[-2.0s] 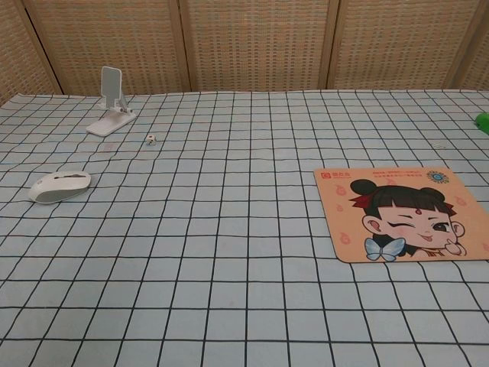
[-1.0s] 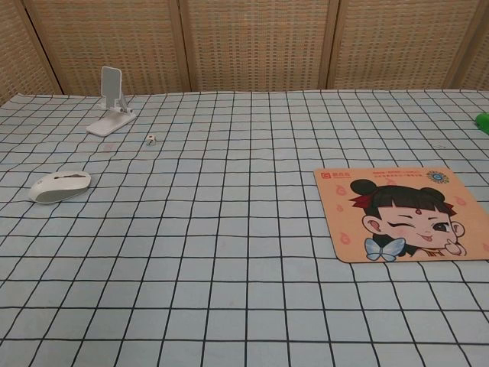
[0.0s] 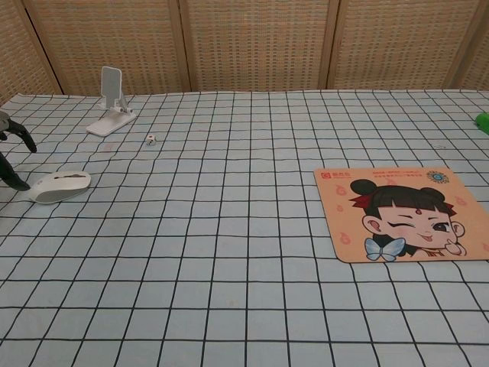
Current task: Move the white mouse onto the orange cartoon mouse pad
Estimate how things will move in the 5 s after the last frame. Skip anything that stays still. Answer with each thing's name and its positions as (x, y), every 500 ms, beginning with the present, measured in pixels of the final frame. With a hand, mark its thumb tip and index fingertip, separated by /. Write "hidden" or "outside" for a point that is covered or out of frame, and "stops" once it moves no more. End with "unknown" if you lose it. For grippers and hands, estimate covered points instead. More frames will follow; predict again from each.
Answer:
white computer mouse: (60, 187) (60, 187) (62, 188) (119, 158) (215, 159) (265, 176) (270, 184) stops
left robot hand: (28, 188)/(34, 151) (60, 196)/(66, 166) (64, 201)/(70, 174) (120, 172)/(126, 144) (212, 175)/(224, 145) (261, 189)/(279, 147) (256, 188)/(279, 128) (131, 158)/(153, 86) outside outside outside

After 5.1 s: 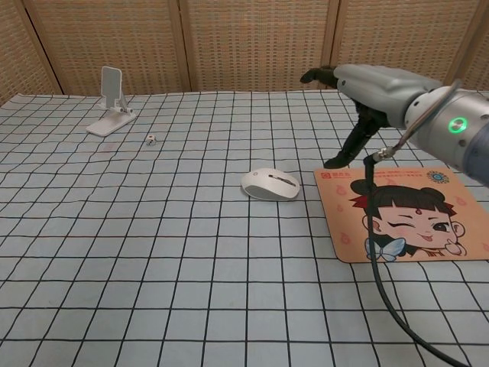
white computer mouse: (270, 184) (270, 184) (270, 184) (270, 185) (270, 187) (279, 168) (349, 165) (375, 179) (384, 188) (393, 195) (393, 197)
right robot hand: (325, 165)/(302, 81) (290, 196)/(275, 128) (272, 209)/(262, 159) (269, 204)/(262, 161) (270, 201)/(265, 171) (283, 184)/(270, 151) (359, 179)/(332, 151) (390, 190)/(353, 171) (401, 198)/(359, 182) (412, 201)/(363, 189) (417, 198)/(361, 187)

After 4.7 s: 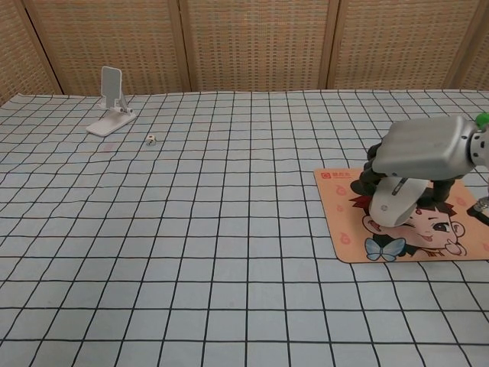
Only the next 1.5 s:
white computer mouse: (398, 198) (390, 197) (384, 197) (382, 201)
right robot hand: (418, 203)/(365, 191) (416, 195)/(358, 184) (416, 188)/(353, 175) (424, 180)/(355, 161)

